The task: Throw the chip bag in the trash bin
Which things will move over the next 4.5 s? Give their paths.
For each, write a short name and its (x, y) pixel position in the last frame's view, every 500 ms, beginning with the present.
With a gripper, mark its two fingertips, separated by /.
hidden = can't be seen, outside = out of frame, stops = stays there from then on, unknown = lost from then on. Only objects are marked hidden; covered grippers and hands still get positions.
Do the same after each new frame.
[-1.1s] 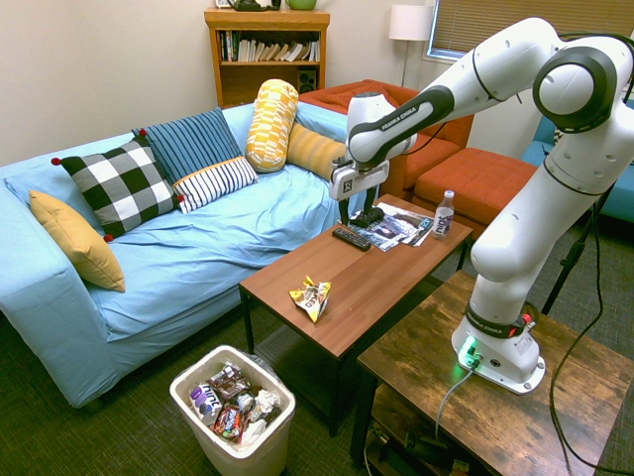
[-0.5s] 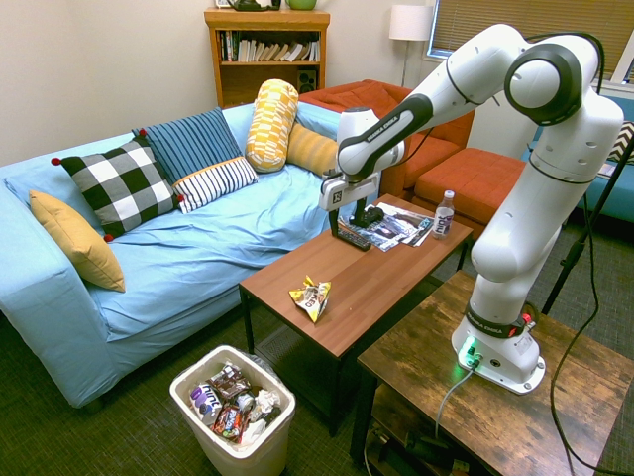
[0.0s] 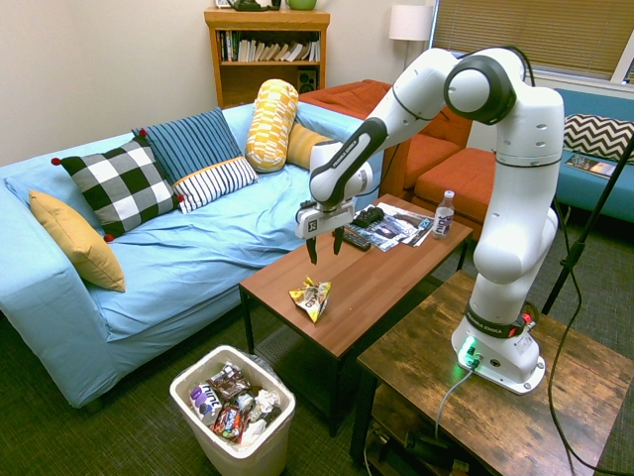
yellow chip bag: (311, 298) (311, 298) (311, 298) (311, 299) (309, 299) (306, 296) (285, 307) (264, 317) (248, 337) (248, 339)
robot gripper with black fingers: (314, 264)/(336, 254) (303, 283)/(325, 274) (300, 292)/(322, 283) (299, 296)/(321, 288) (302, 295)/(315, 289) (301, 291)/(307, 288) (279, 302)/(284, 298) (257, 312)/(262, 308) (240, 333)/(246, 328) (237, 336)/(247, 326)

